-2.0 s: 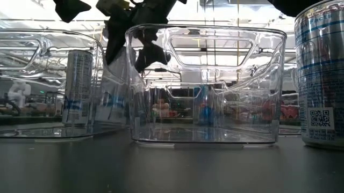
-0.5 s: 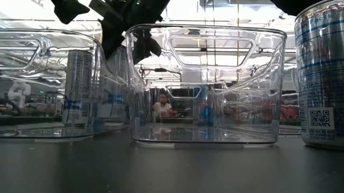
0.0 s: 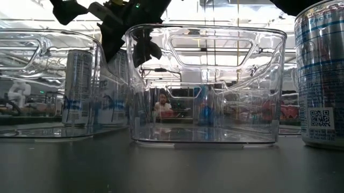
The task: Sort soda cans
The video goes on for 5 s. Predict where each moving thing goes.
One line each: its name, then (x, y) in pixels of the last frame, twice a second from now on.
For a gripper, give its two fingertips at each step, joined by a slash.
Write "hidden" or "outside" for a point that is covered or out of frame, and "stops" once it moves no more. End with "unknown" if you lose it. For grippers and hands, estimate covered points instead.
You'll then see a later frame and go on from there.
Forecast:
robot's left gripper: (88, 12)/outside (87, 12)/outside (87, 13)/outside (87, 13)/outside (87, 13)/outside (90, 26)/outside (91, 51)/(97, 21) (95, 54)/(100, 27) (98, 52)/(104, 25) (98, 52)/(103, 25) (100, 19)/outside
robot's right gripper: (103, 63)/(121, 70) (101, 62)/(121, 70) (101, 63)/(122, 72) (99, 61)/(123, 72) (118, 19)/(139, 37) (185, 26)/(203, 35) (266, 44)/(291, 46) (239, 29)/(261, 40) (248, 30)/(272, 47) outside/(305, 22) (287, 11)/(336, 30)

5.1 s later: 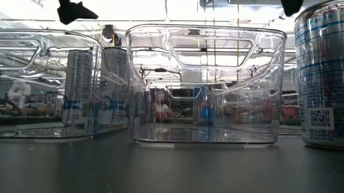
silver and blue Red Bull can: (328, 74) (328, 74) (339, 43) (191, 9) (172, 66) (162, 92) (160, 92) (158, 94) stops
clear plastic bin: (205, 86) (205, 86) (205, 86) (173, 86) stops
robot's left gripper: (98, 17)/outside (83, 25)/outside (74, 29)/outside (73, 31)/(65, 2) (72, 32)/(64, 3) (75, 33)/(70, 8) (76, 33)/(70, 7) (75, 33)/(70, 7) (75, 33)/(70, 7) (76, 33)/(71, 8) (80, 36)/(84, 15)
robot's right gripper: (292, 22)/outside (303, 39)/outside outside outside (163, 50)/(180, 58) (157, 69)/(175, 74) (154, 68)/(173, 74) (149, 67)/(171, 74) (145, 64)/(169, 74) (152, 38)/(176, 52) (209, 4)/(220, 18)

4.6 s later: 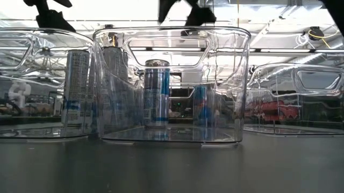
light blue Red Bull can: (95, 99) (95, 99) (95, 99) (95, 99) (95, 99) (95, 99) (95, 99) (95, 99) (96, 94) (97, 76) (135, 26)
robot's left gripper: (76, 33)/(71, 8) (82, 37)/(87, 17) (89, 40)/(98, 30) (88, 56)/(101, 53) (97, 62)/(111, 59) (96, 76)/(113, 74) (94, 85)/(110, 84) (95, 88)/(109, 89) (94, 88)/(105, 88) (93, 64)/(104, 60) (129, 12)/outside
robot's right gripper: (160, 25)/(181, 41) (225, 12)/(234, 23) outside/(239, 25) outside/(227, 19) outside/(225, 20) stops

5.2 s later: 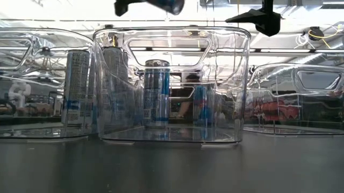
light blue Red Bull can: (160, 0) (178, 11) (184, 55) (186, 83) (189, 84) (193, 82) (180, 93) stops
robot's left gripper: outside (171, 3)/outside (187, 39)/(189, 30) (186, 67)/(188, 63) (187, 68)/(191, 63) (192, 65)/(197, 58) (195, 64)/(201, 57) (196, 40)/(201, 30) outside (116, 27)/(114, 17) (105, 39)/(102, 29)
robot's right gripper: outside/(225, 21) outside/(232, 10) outside/(239, 2) outside/(239, 2) outside/(239, 2) outside outside outside outside/(232, 11) (212, 1)/(223, 30) (211, 34)/(225, 47)

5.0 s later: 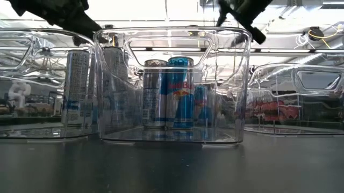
white, blue and yellow can: (210, 107) (210, 107) (210, 107) (210, 107) (210, 107) (214, 104) (232, 75) (238, 51) (231, 59) (228, 79) (225, 98)
robot's right gripper: (211, 34)/(225, 47) (214, 71)/(227, 75) (217, 77)/(221, 80) (217, 92)/(218, 94) (214, 99)/(214, 100) (218, 98)/(219, 99) (233, 68)/(238, 71) (239, 42)/(248, 47) (229, 55)/(242, 59) (223, 77)/(238, 80) (222, 88)/(237, 91)

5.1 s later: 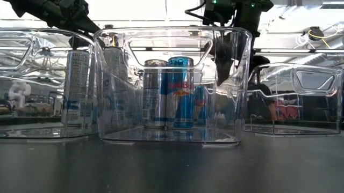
white, blue and yellow can: (224, 102) (224, 102) (224, 102) (224, 102) (224, 102) (224, 102) (224, 102) (226, 102) (233, 101) (245, 99) (248, 98)
clear plastic bin: (283, 100) (283, 100) (283, 100) (283, 100) (283, 100) (283, 100) (283, 100) (281, 99) (288, 96) (299, 93) (302, 92)
robot's right gripper: (220, 89)/(237, 92) (218, 89)/(235, 92) (224, 70)/(243, 77) (255, 72)/(273, 75) (242, 72)/(249, 76) (240, 88)/(236, 89) (247, 102)/(244, 103) (254, 106)/(254, 106) (269, 102)/(269, 102) (279, 97)/(279, 97) (282, 97)/(282, 97)

